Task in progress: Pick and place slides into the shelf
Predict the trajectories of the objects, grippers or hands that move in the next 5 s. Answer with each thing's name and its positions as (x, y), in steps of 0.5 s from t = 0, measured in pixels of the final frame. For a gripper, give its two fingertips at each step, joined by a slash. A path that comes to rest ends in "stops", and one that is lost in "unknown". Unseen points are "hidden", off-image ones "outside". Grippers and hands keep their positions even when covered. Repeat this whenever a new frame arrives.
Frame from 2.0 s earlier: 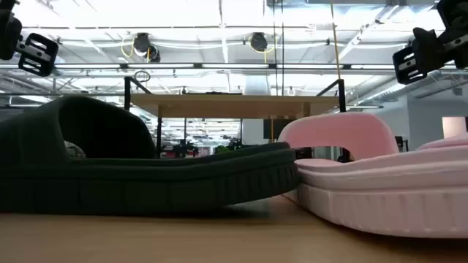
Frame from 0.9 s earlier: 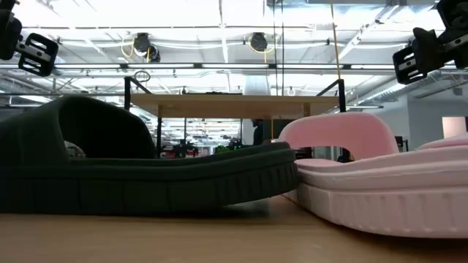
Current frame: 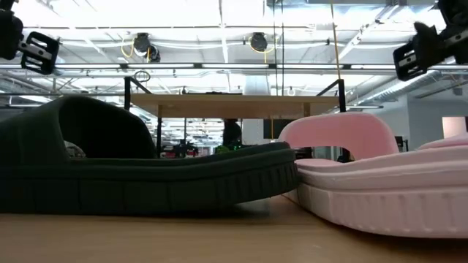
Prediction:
robot's left gripper: (3, 6)/outside outside outside outside outside outside outside outside outside (12, 50)/outside outside
robot's right gripper: (463, 12)/(420, 36) outside outside outside outside outside outside outside stops

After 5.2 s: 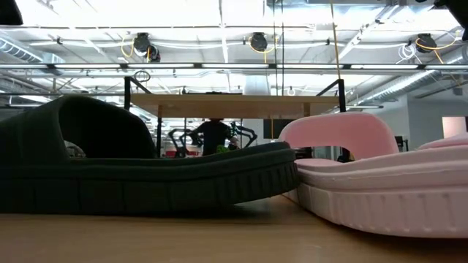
robot's left gripper: outside outside outside outside outside outside outside outside outside outside (45, 68)/(44, 68)

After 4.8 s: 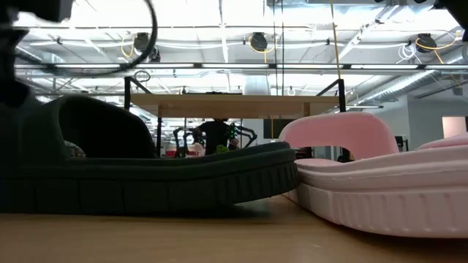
dark green slide sandal: (20, 121) (69, 50) (193, 15) (181, 37) (170, 60) (168, 70) (170, 78) (169, 80) (167, 83) (153, 80) (154, 83)
robot's left gripper: (11, 88)/(11, 88) (112, 38)/(112, 38) outside (185, 27)/(185, 27) (175, 49)/(175, 49) (178, 66)/(178, 66) (180, 69)/(180, 69) (178, 72)/(178, 72) (177, 78)/(177, 78) (161, 74)/(161, 74) (165, 85)/(165, 85)

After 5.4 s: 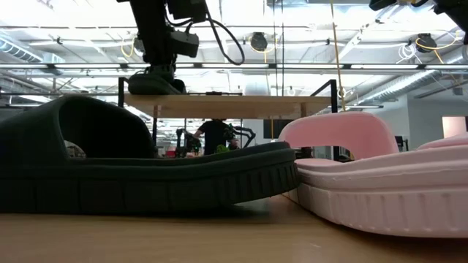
robot's left gripper: (168, 86)/(168, 88) (168, 86)/(167, 90) (168, 85)/(167, 92) (168, 85)/(167, 93) (170, 81)/(169, 89) (171, 81)/(170, 89) (177, 82)/(177, 89) (171, 82)/(172, 90) (176, 73)/(178, 80) (177, 71)/(179, 78) (179, 52)/(181, 58)

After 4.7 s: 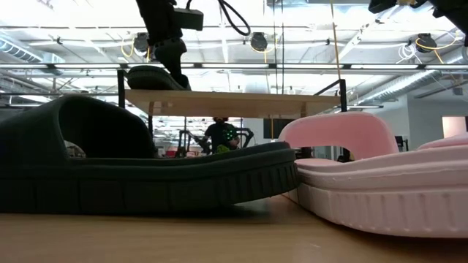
dark green slide sandal: (132, 165) (132, 165) (132, 165) (132, 165) (132, 165) (132, 165) (132, 165) (132, 165) (132, 165) (139, 128) (153, 84)
pink slide sandal: (379, 178) (379, 178) (379, 178) (379, 178) (379, 178) (379, 178) (379, 178) (379, 178) (379, 178) (371, 177) (363, 175)
robot's left gripper: (177, 69)/(179, 75) (189, 27)/(191, 27) outside outside outside outside outside outside outside outside outside
robot's right gripper: outside outside outside outside outside (128, 44)/(128, 36) (117, 82)/(117, 71) (113, 99)/(117, 87) (121, 112)/(123, 99) (111, 147)/(115, 137) (133, 19)/(133, 19)

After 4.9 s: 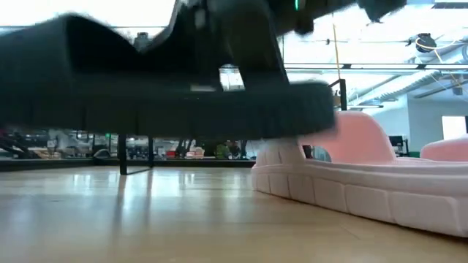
dark green slide sandal: (146, 91) (180, 57) (214, 24) (224, 16) (227, 37) (227, 42) (227, 39) hidden hidden hidden hidden
robot's right gripper: (125, 57)/(125, 56) outside outside (246, 13)/(246, 13) (248, 29)/(249, 29) (247, 31)/(247, 31) (246, 27)/(246, 27) outside outside outside outside

